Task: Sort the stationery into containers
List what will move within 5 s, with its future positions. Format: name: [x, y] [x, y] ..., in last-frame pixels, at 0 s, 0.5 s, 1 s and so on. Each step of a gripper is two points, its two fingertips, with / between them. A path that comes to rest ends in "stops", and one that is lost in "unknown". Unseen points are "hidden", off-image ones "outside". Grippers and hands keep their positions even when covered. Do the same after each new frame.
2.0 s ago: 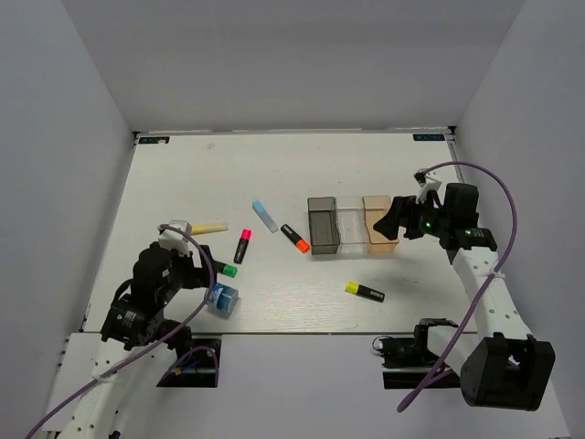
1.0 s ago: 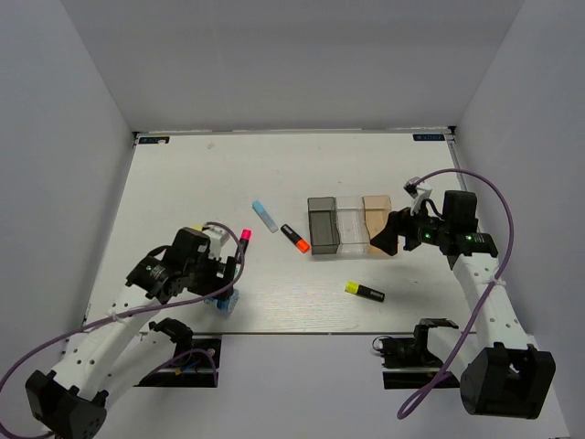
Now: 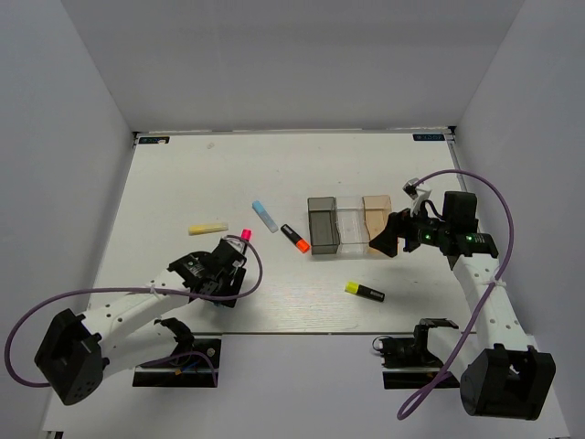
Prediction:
blue round jar: [222, 296] hidden [319, 217] [325, 219] [327, 220] [327, 221] stops
yellow-capped black highlighter: [365, 292] [365, 292] [365, 292] [365, 292] [365, 292] [365, 292] [365, 292] [365, 292] [365, 292] [363, 291] [347, 248]
robot's left gripper: [205, 290]/[229, 298] [271, 235]/[292, 251] [313, 210]/[322, 230] [322, 205]/[328, 225] [324, 209]/[329, 231] [323, 203]/[329, 227] [325, 205]/[325, 205] [221, 243]/[250, 251] [202, 263]/[232, 267] [202, 266]/[231, 269] [216, 254]/[238, 258]
robot's right gripper: [370, 242]/[388, 232] [375, 240]/[383, 235] [374, 241]/[383, 235] [372, 241]/[384, 234] [372, 242]/[385, 234] [371, 244]/[385, 236] [376, 246]/[379, 243] [369, 293]/[374, 276] [369, 301]/[373, 284] [366, 296]/[368, 289] [346, 262]/[349, 255]

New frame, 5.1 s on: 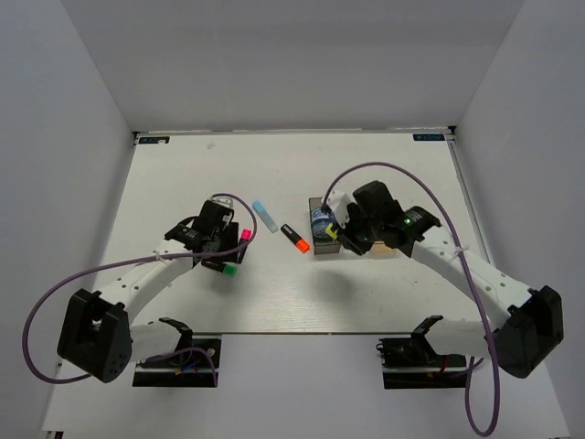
yellow-capped black highlighter: [345, 241] [356, 210] [354, 224] stops
green-capped black highlighter: [219, 267] [219, 267] [219, 267] [218, 265] [218, 264] [237, 249] [304, 209] [346, 208] [350, 225] [347, 230] [347, 230]
robot's left gripper: [214, 254]/[233, 255] [203, 273]/[225, 261] [206, 288]/[226, 273] [215, 271]/[231, 256] [214, 274]/[227, 261] [219, 267]/[225, 262] [301, 210]/[310, 210] [346, 212]/[354, 211] [353, 213]/[354, 213] [262, 218]/[282, 220] [232, 247]/[249, 250]
robot's right gripper: [345, 244]/[349, 238] [353, 213]/[360, 210] [344, 218]/[367, 210] [346, 226]/[369, 218] [347, 227]/[370, 219] [350, 224]/[376, 215] [375, 222]/[375, 222] [387, 221]/[387, 221] [387, 221]/[388, 221] [367, 235]/[382, 227] [364, 236]/[377, 229]

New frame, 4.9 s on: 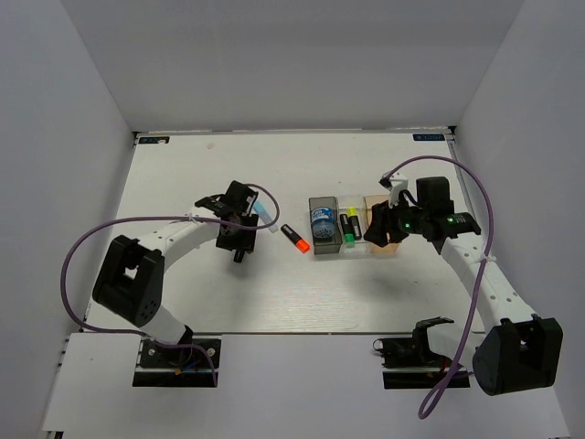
pink-capped black highlighter: [242, 246] [242, 246] [242, 246] [315, 217] [360, 213] hidden [344, 221] [344, 221] [344, 221] hidden hidden
robot's left gripper: [233, 248]/[250, 251] [234, 250]/[249, 252] [238, 249]/[246, 251] [313, 215]/[320, 215] [360, 217]/[367, 215] [363, 213]/[365, 213] [277, 216]/[297, 214] [181, 262]/[201, 242] [184, 268]/[203, 246] stops
robot's right gripper: [364, 236]/[377, 228] [364, 237]/[378, 229] [361, 238]/[381, 227] [374, 232]/[374, 231] [377, 229]/[383, 226] [377, 228]/[387, 225] [359, 237]/[364, 233] [282, 225]/[291, 211] [288, 231]/[299, 218] [290, 239]/[297, 232] [288, 241]/[292, 236]

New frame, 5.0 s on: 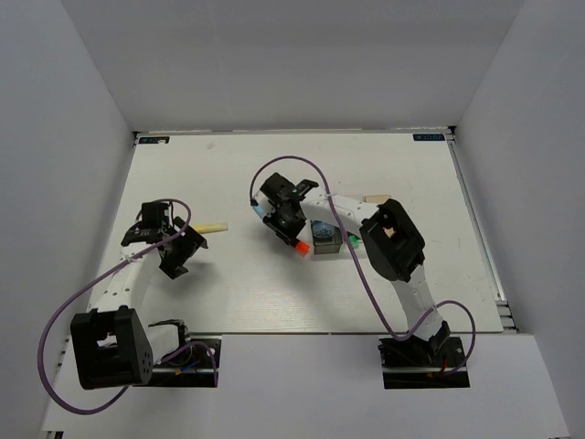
orange-capped black highlighter: [293, 241] [325, 208] [355, 216] [358, 224] stops
pale yellow stick: [208, 229] [208, 229] [208, 229] [208, 229] [208, 229] [208, 229] [208, 232] [233, 231] [336, 211] [381, 206] [382, 209]
robot's left gripper: [187, 269]/[205, 247] [193, 265]/[208, 241] [197, 260]/[209, 236] [197, 248]/[208, 224] [196, 242]/[204, 221] [201, 240]/[209, 221] [207, 237]/[210, 230] [228, 233]/[234, 228] [349, 203]/[356, 202] [382, 205]/[388, 204] [379, 204]/[391, 202]
robot's right gripper: [288, 241]/[292, 236] [315, 204]/[321, 199] [348, 210]/[355, 209] [341, 216]/[362, 211] [347, 212]/[368, 207] [352, 211]/[372, 209] [357, 209]/[376, 207] [368, 215]/[368, 215] [391, 219]/[399, 217] [401, 215]/[410, 214] [400, 215]/[413, 214]

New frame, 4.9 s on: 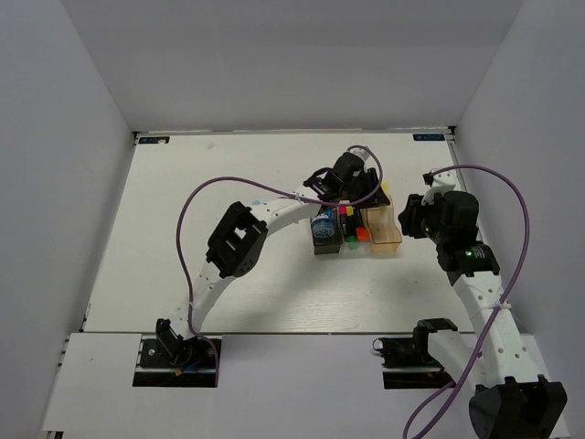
pale yellow stick: [385, 204] [376, 223] stops
light blue stick: [265, 216] [265, 216] [265, 216] [265, 216] [265, 216] [264, 217] [285, 217] [347, 210] [381, 209] [387, 216] [387, 222]
robot's left gripper: [380, 204]/[389, 202] [362, 210]/[362, 210] [256, 191]/[276, 183] [258, 211]/[275, 205] [255, 220]/[272, 215] [258, 223]/[268, 219] [267, 228]/[274, 227] [354, 210]/[361, 210] [383, 213]/[389, 211] [388, 208]/[388, 208] [273, 212]/[303, 213]
robot's right gripper: [400, 215]/[412, 214] [405, 215]/[405, 215] [400, 218]/[403, 218] [400, 218]/[404, 218] [400, 218]/[404, 218] [401, 218]/[405, 218] [396, 219]/[405, 218] [400, 218]/[400, 218] [400, 218]/[401, 218] [398, 218]/[404, 218] [384, 223]/[411, 221]

